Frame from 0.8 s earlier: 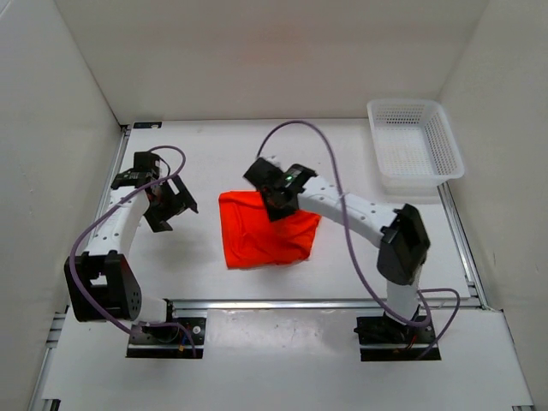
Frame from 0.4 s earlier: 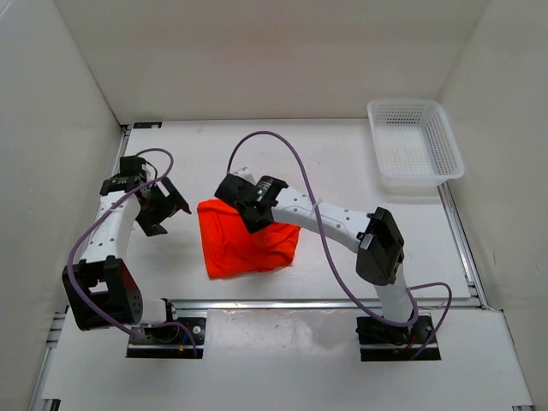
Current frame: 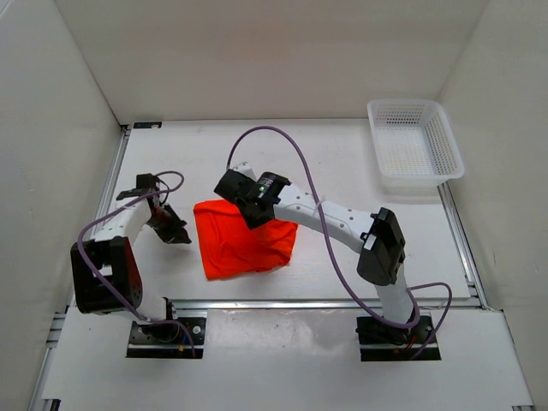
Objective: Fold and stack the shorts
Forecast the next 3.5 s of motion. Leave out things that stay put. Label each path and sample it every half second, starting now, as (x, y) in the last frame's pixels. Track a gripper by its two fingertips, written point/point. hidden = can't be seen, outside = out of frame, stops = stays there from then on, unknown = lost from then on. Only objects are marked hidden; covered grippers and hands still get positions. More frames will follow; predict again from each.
robot's left gripper: (189, 240)/(189, 240) (199, 242)/(199, 242) (201, 239)/(201, 239) (177, 239)/(196, 222) (204, 198)/(215, 194) (218, 219)/(219, 218) (206, 229)/(207, 228) (165, 185)/(191, 174)
robot's right gripper: (256, 221)/(262, 218) (262, 217)/(268, 214) (231, 218)/(236, 214) (224, 242)/(246, 225) (298, 220)/(303, 219) (325, 208)/(330, 209) (326, 212)/(332, 212) (347, 195)/(379, 202)

